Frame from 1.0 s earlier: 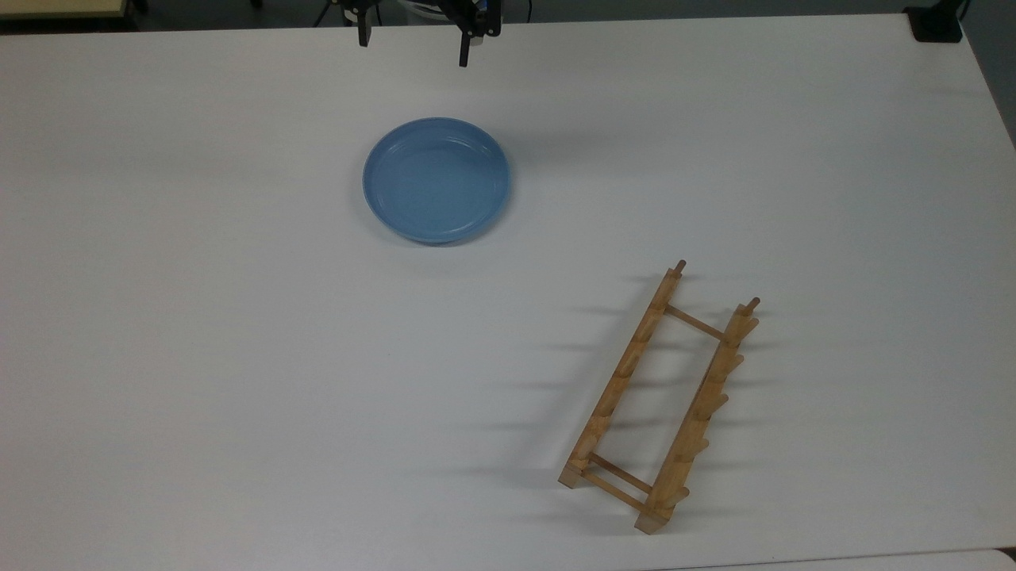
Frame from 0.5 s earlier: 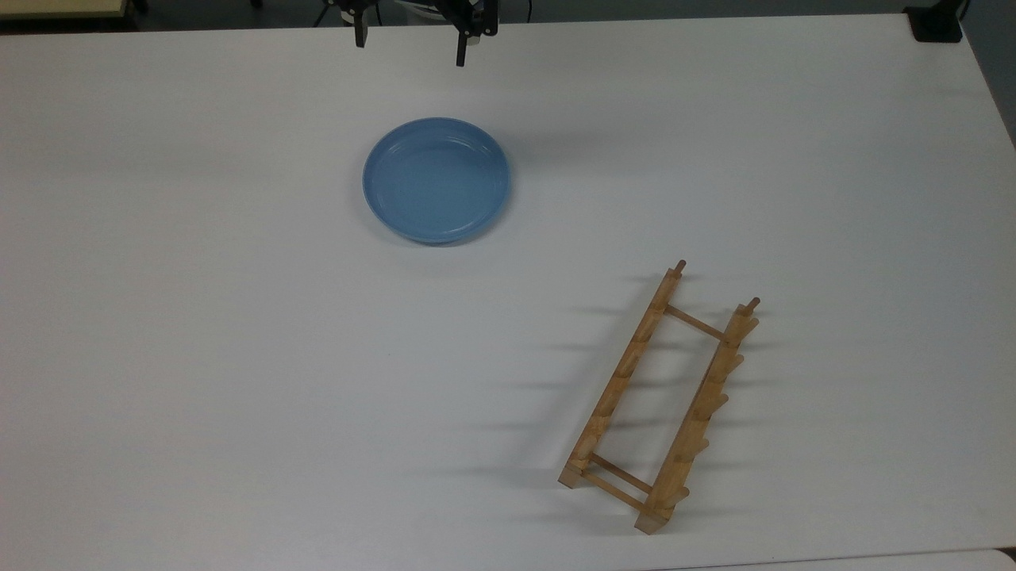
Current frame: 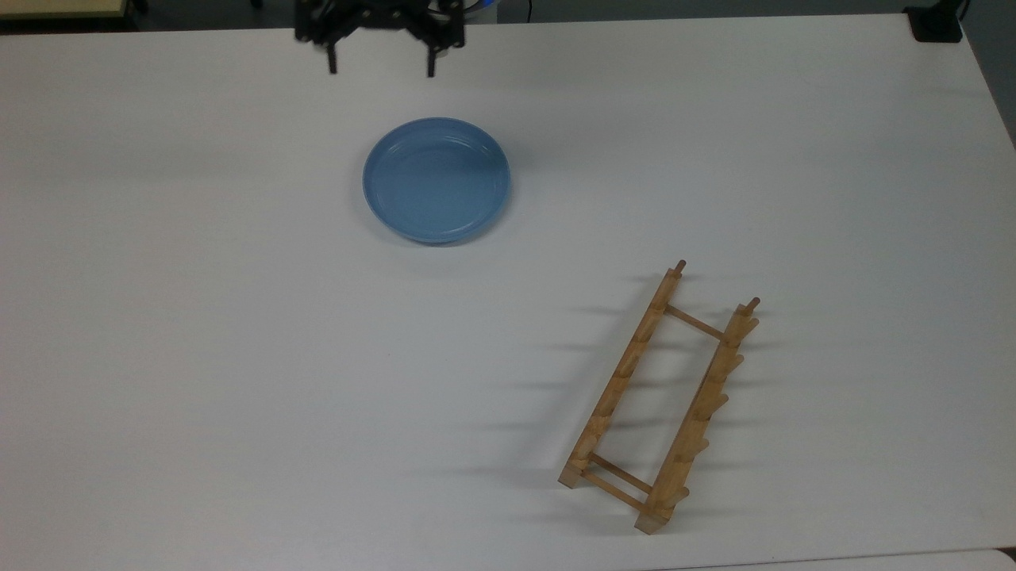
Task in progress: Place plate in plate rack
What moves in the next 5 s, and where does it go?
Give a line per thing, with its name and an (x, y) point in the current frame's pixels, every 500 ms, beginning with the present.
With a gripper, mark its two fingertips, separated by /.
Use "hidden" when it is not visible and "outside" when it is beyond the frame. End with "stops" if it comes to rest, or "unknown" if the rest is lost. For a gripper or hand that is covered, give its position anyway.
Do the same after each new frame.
blue plate: (437, 181) (437, 181) (437, 181) (435, 186) (446, 188) (544, 207) (671, 256) (709, 288) (729, 293) (739, 296) (739, 301)
gripper: (336, 65)/(424, 70) (326, 178)/(387, 166) (353, 204)/(379, 196) (361, 203)/(368, 201) (362, 193)/(365, 192) (416, 165)/(420, 165) (586, 214)/(590, 215) (616, 251)/(619, 252) (645, 253)/(648, 254) (659, 258)/(662, 259) (665, 252)/(668, 253)

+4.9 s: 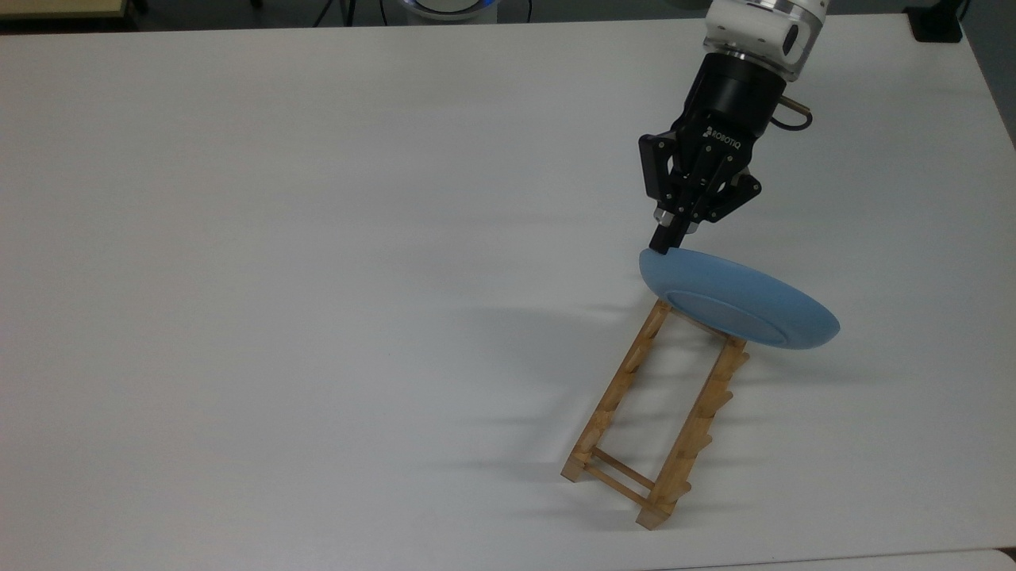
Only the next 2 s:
blue plate: (740, 298) (738, 311) (713, 317) stops
gripper: (659, 253)/(662, 254) (664, 266)/(667, 267) (654, 258)/(688, 272) (613, 190)/(699, 214) (424, 69)/(517, 75)

